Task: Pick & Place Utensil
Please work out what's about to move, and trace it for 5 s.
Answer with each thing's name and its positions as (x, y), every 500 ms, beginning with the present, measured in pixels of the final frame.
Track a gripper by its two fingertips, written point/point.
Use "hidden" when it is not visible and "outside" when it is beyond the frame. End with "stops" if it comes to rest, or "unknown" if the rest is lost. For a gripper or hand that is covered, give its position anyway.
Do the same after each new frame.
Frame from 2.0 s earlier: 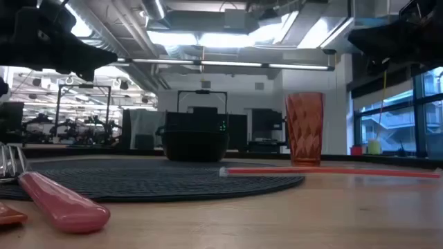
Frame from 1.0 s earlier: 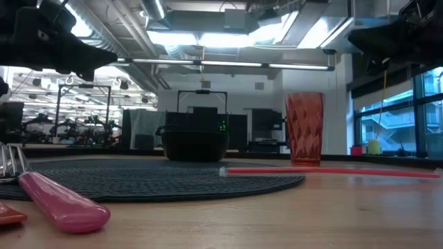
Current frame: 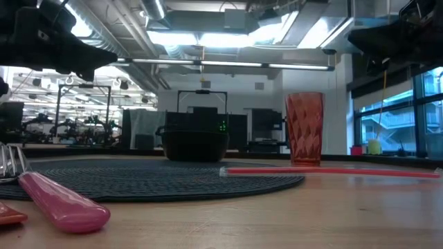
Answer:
robot's left gripper: (116, 57)/(116, 57) (116, 57)/(116, 57) (116, 57)/(116, 57) (116, 57)/(116, 57) (116, 37)/(116, 36) (120, 36)/(120, 36) (145, 21)/(146, 21) (179, 44)/(183, 41) (200, 77)/(202, 80) (202, 104)/(202, 107) (196, 129)/(193, 132)
robot's right gripper: (352, 37)/(349, 39) (352, 37)/(349, 39) (352, 37)/(349, 39) (352, 37)/(349, 39) (352, 36)/(349, 39) (351, 36)/(349, 40) (349, 44)/(347, 47) (348, 52)/(346, 54) stops

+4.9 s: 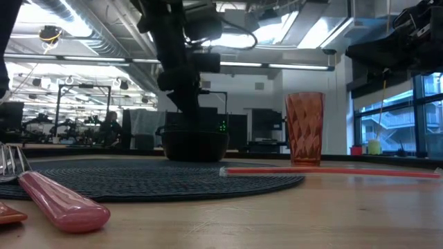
black bowl: (195, 146) (195, 146) (195, 146) (195, 146) (195, 146) (185, 143) (190, 129) (189, 121) (182, 120) (181, 121) (175, 134)
robot's left gripper: (199, 124)/(197, 126) (191, 135)/(189, 138) (190, 135)/(188, 138) (189, 139)/(187, 141) (184, 157)/(182, 160) (181, 155)/(181, 155) (189, 134)/(189, 134) (180, 132)/(180, 132) (168, 130)/(167, 130) (174, 129)/(173, 129) (165, 151)/(164, 151)

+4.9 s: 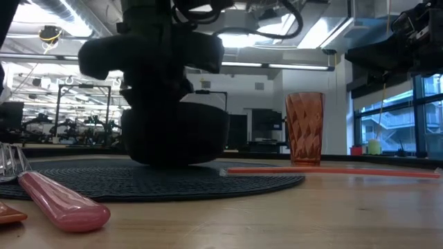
black bowl: (175, 133) (173, 134) (172, 136) (171, 141) (170, 145) stops
robot's left gripper: (165, 149)/(165, 149) (159, 151)/(159, 151) (155, 152)/(152, 153) (160, 140)/(152, 138) (168, 65)/(157, 58) (164, 41)/(164, 41) (160, 38)/(160, 38) (143, 47)/(143, 47) (129, 51)/(129, 51) stops
robot's right gripper: (348, 56)/(346, 59) (348, 56)/(346, 59) (348, 56)/(346, 58) (348, 55)/(346, 58) (348, 55)/(347, 57) (349, 48)/(347, 51) (349, 44)/(347, 46) (351, 28)/(350, 31) (352, 26)/(351, 29) (349, 40)/(348, 41) (344, 41)/(344, 41)

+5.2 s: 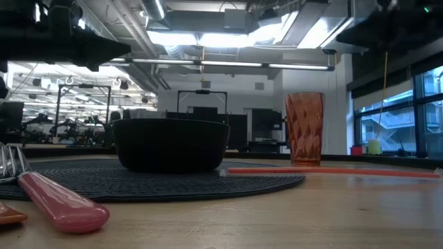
translucent red cup: (305, 129) (305, 129) (305, 129) (305, 129) (305, 129) (305, 129) (305, 129) (305, 129) (305, 129) (305, 129) (299, 117)
robot's right gripper: (332, 42)/(332, 42) (312, 37)/(313, 38) (295, 56)/(287, 62) (302, 66)/(295, 74) (307, 89)/(299, 95) (308, 91)/(302, 97) (304, 92)/(300, 98) (304, 94)/(300, 100) (303, 108)/(300, 112) (303, 111)/(302, 112) (300, 106)/(300, 106)

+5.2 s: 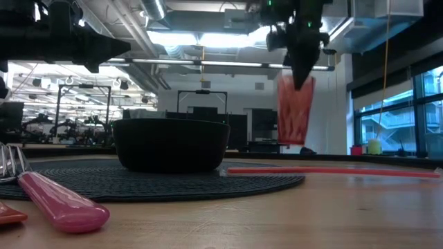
translucent red cup: (294, 109) (271, 65) (269, 81) (267, 98) (266, 107) (264, 110) stops
robot's right gripper: (294, 89)/(294, 89) (277, 41)/(277, 41) (275, 44)/(274, 45) (272, 73)/(271, 73) (266, 77)/(266, 78) (264, 76)/(263, 78) (268, 85)/(265, 87) (270, 83)/(265, 88) (264, 41)/(259, 49) outside outside

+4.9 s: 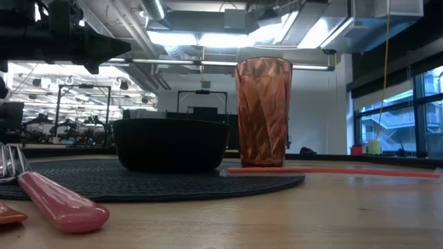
wrapped red straw: (332, 171) (332, 171) (332, 171) (332, 171) (332, 171) (332, 171) (332, 171) (332, 171) (335, 170) (341, 163) (347, 151)
robot's left gripper: (130, 46)/(130, 46) (130, 46)/(130, 46) (131, 52)/(131, 52) (131, 60)/(131, 60) stops
robot's right gripper: outside outside (341, 1)/(341, 1) (371, 67)/(370, 69) (389, 116)/(379, 123) (391, 150)/(377, 153) (402, 169)/(377, 172) (399, 191)/(375, 188) (400, 200)/(396, 199) (419, 186)/(418, 186) (410, 136)/(409, 136)

